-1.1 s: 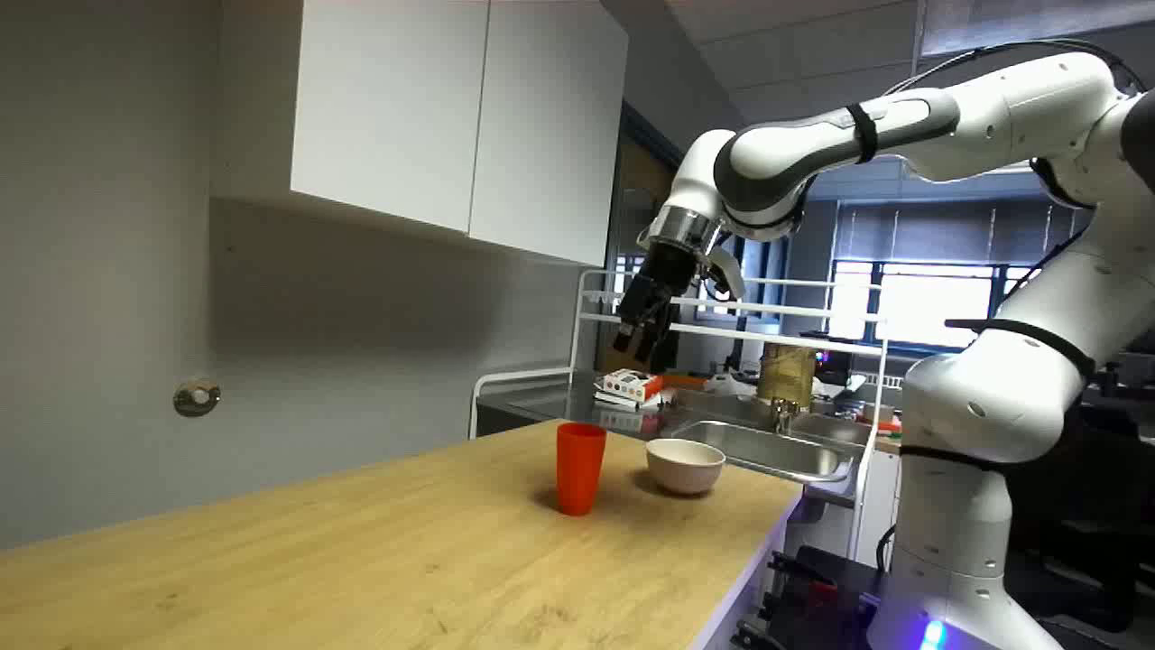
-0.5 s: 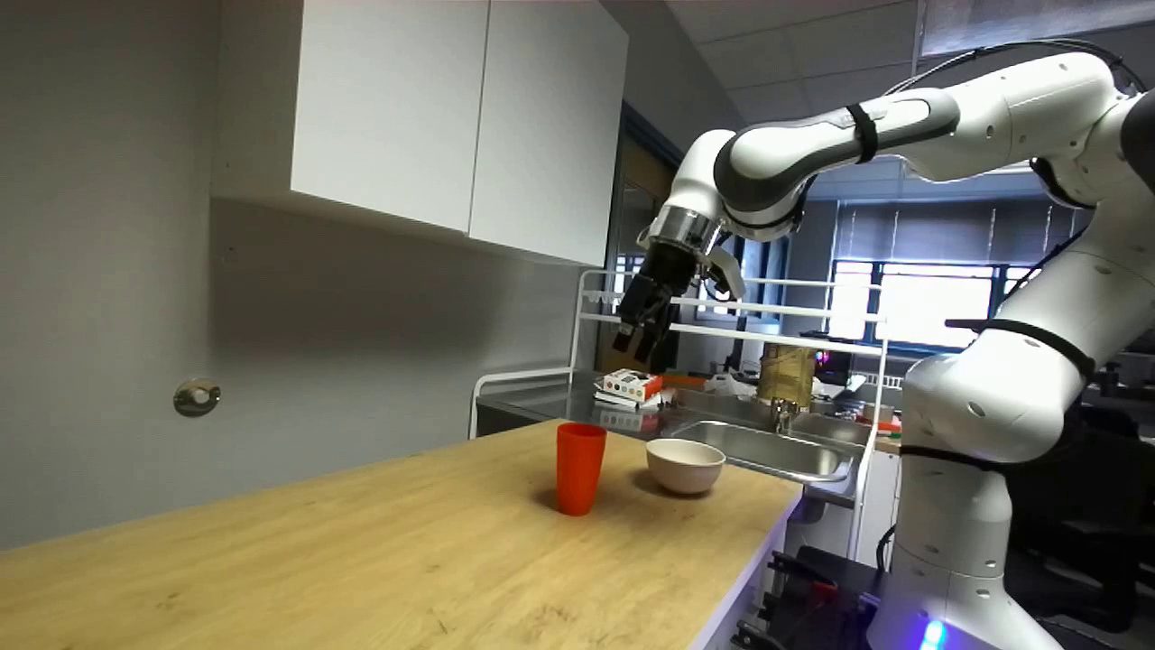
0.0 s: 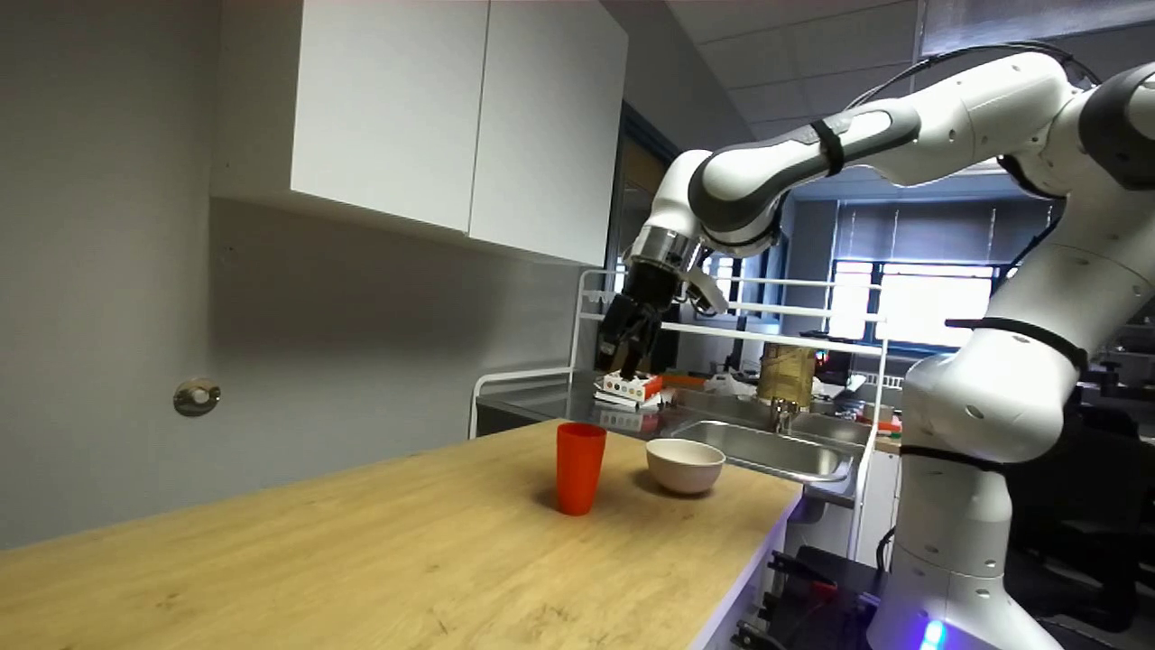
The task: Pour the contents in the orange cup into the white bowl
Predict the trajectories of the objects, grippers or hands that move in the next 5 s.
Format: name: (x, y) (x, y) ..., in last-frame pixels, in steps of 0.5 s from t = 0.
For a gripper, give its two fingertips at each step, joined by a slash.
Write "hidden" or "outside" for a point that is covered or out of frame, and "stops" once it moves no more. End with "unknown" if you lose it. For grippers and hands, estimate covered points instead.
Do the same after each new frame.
orange cup: (579, 468) (579, 468) (578, 468) (570, 467) (557, 465) (560, 460) (579, 452) (604, 447) (629, 432) (632, 410) (629, 405)
gripper: (625, 377)/(603, 369) (584, 408)/(555, 405) (568, 435)/(532, 436) (554, 456)/(530, 458) (538, 454)/(536, 455) (544, 445)/(542, 445) (564, 432)/(563, 431) (592, 433)/(591, 432) (624, 419)/(623, 418) (629, 393)/(628, 391) (629, 388)/(629, 387)

